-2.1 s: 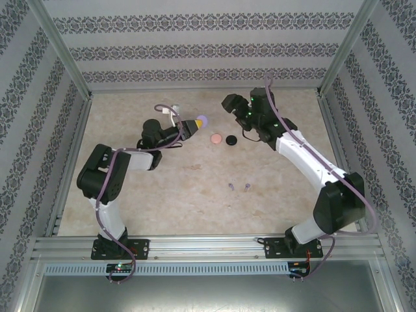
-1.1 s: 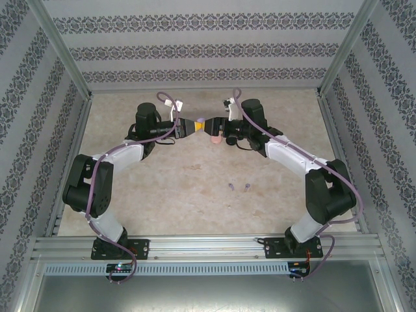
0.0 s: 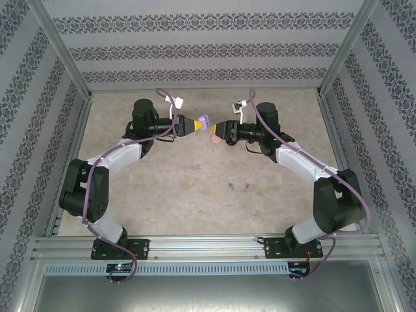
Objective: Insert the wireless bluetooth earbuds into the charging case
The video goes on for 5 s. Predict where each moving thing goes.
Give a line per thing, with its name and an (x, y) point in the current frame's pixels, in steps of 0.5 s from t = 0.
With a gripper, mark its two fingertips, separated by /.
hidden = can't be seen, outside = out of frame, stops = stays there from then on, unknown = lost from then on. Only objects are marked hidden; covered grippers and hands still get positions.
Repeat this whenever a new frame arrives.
purple charging case: (203, 123) (205, 124) (207, 125) (208, 125) (209, 126) (210, 130) (205, 136) (202, 138) (202, 138) (203, 137) (195, 122)
robot's left gripper: (202, 124)/(202, 124) (204, 124)/(204, 125) (207, 126)/(207, 127) (207, 126)/(208, 127) (204, 122)/(207, 125) (199, 120)/(203, 124) (198, 136)/(201, 139) (200, 140)/(202, 142) (202, 143)/(204, 144) (203, 143)/(204, 144) (196, 130)/(196, 131)
robot's right gripper: (212, 128)/(218, 128) (211, 128)/(216, 127) (211, 127)/(215, 127) (212, 127)/(212, 127) (214, 128)/(214, 128) (216, 130)/(216, 130) (210, 137)/(210, 137) (206, 138)/(206, 138) (206, 138)/(206, 138) (206, 138)/(210, 135) (223, 137)/(233, 133)

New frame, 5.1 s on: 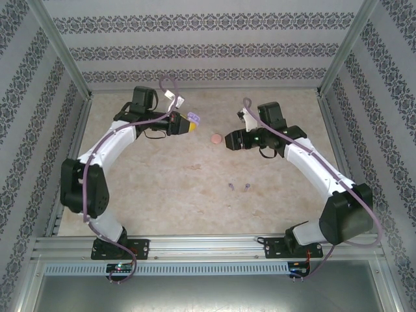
purple charging case: (193, 119) (188, 110) (188, 112) (190, 115) (190, 117) (191, 118) (191, 119) (193, 118) (199, 116) (204, 114) (208, 112)
purple earbud: (231, 187) (231, 187) (231, 187) (231, 187) hidden hidden hidden hidden hidden hidden (216, 106)
robot's left gripper: (194, 125)/(195, 126) (192, 114)/(195, 116) (190, 117)/(193, 119) (194, 118)/(196, 121) (194, 120)/(196, 123) (194, 122)/(196, 125) (195, 122)/(197, 125) (196, 123)/(197, 126) (200, 118)/(201, 122) (210, 119)/(212, 123) (213, 115)/(215, 119)
robot's right gripper: (225, 141)/(236, 139) (226, 167)/(239, 166) (224, 181)/(237, 179) (225, 184)/(235, 183) (227, 187)/(235, 185) (228, 186)/(234, 184) (229, 186)/(233, 185) (231, 178)/(233, 177) (237, 114)/(239, 114) (231, 94)/(233, 93) (219, 107)/(221, 105)

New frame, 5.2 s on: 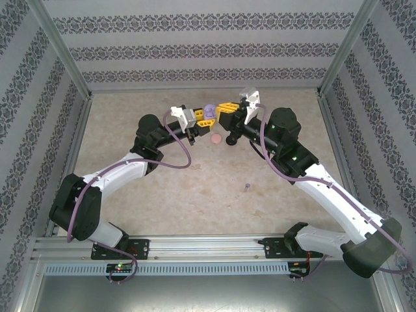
purple earbud: (216, 106) (212, 107) (211, 108) (211, 109) (211, 111) (211, 112) (213, 114) (213, 118) (213, 118) (213, 121) (205, 121)
robot's right gripper: (217, 109)/(219, 107) (213, 110)/(215, 109) (212, 110)/(214, 109) (212, 112)/(213, 111) (210, 114)/(214, 112) (209, 118)/(224, 109) (239, 105)/(240, 105) (227, 118)/(227, 118) (213, 119)/(214, 119) (238, 116)/(239, 116) (245, 158)/(260, 162)

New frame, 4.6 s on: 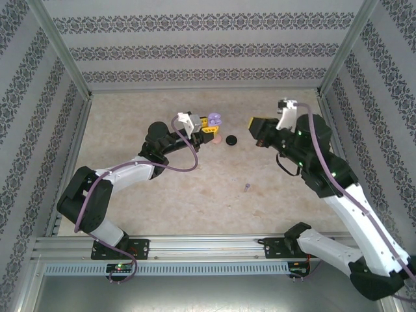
purple charging case: (214, 120) (205, 117) (203, 116) (201, 115) (201, 116) (201, 116) (201, 117) (201, 117) (201, 117) (201, 118) (205, 117)
purple earbud: (213, 122) (203, 120) (201, 119) (199, 118) (199, 119) (199, 119) (199, 119) (199, 120) (199, 120) (200, 120) (203, 119)
robot's left gripper: (216, 123)/(218, 126) (207, 119)/(209, 123) (204, 118)/(207, 122) (204, 118)/(206, 121) (203, 118)/(205, 122) (203, 118)/(205, 122) (203, 119)/(205, 123) (203, 119)/(205, 123) (202, 119)/(204, 122) (203, 120)/(205, 124) (209, 120)/(211, 124)
robot's right gripper: (249, 119)/(251, 120) (246, 163)/(262, 168) (248, 180)/(259, 184) (245, 181)/(254, 185) (243, 182)/(251, 185) (242, 183)/(249, 186) (243, 184)/(248, 186) (241, 183)/(246, 184) (237, 166)/(241, 167) (234, 121)/(238, 122) (226, 104)/(230, 105)

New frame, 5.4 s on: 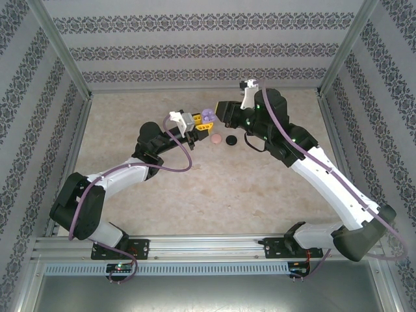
purple charging case: (208, 116) (208, 115) (208, 115) (209, 116) (209, 115) (209, 115) (209, 115) (209, 116) hidden (213, 119) (216, 125)
robot's left gripper: (211, 119)/(213, 123) (211, 118)/(213, 122) (211, 118)/(213, 122) (212, 118)/(214, 122) (212, 118)/(214, 122) (212, 118)/(214, 122) (212, 118)/(214, 122) (213, 119)/(215, 122) (214, 119)/(216, 123) (216, 122)/(218, 126) (218, 131)/(219, 135)
robot's right gripper: (217, 106)/(221, 106) (212, 108)/(216, 108) (212, 111)/(217, 111) (217, 106)/(220, 106) (212, 106)/(216, 106) (213, 107)/(216, 107) (212, 109)/(215, 109) (209, 112)/(216, 112) (207, 106)/(224, 107) (228, 98)/(234, 100) (216, 112)/(216, 112)

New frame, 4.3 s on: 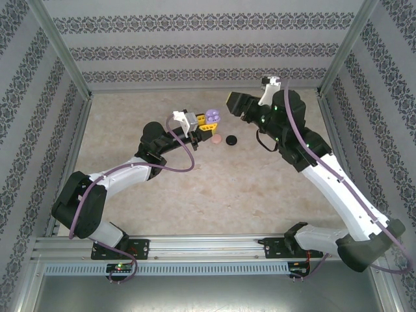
purple charging case: (213, 116) (215, 122) (217, 128) (220, 135) (218, 131) (210, 138) hidden hidden hidden hidden hidden
robot's left gripper: (215, 120)/(217, 124) (218, 128)/(219, 132) (220, 134)/(221, 138) (222, 135)/(223, 139) (219, 133)/(221, 136) (211, 140)/(213, 142) (209, 142)/(211, 143) (203, 147)/(205, 147) (193, 145)/(202, 144) (161, 141)/(179, 136) (158, 149)/(176, 144)
robot's right gripper: (230, 95)/(244, 98) (218, 110)/(218, 110) (214, 118)/(214, 118) (231, 129)/(231, 129) (242, 142)/(253, 146) (246, 150)/(259, 155) (248, 149)/(261, 154) (249, 148)/(262, 153) (251, 147)/(264, 152) (258, 141)/(274, 148) (258, 142)/(277, 150)

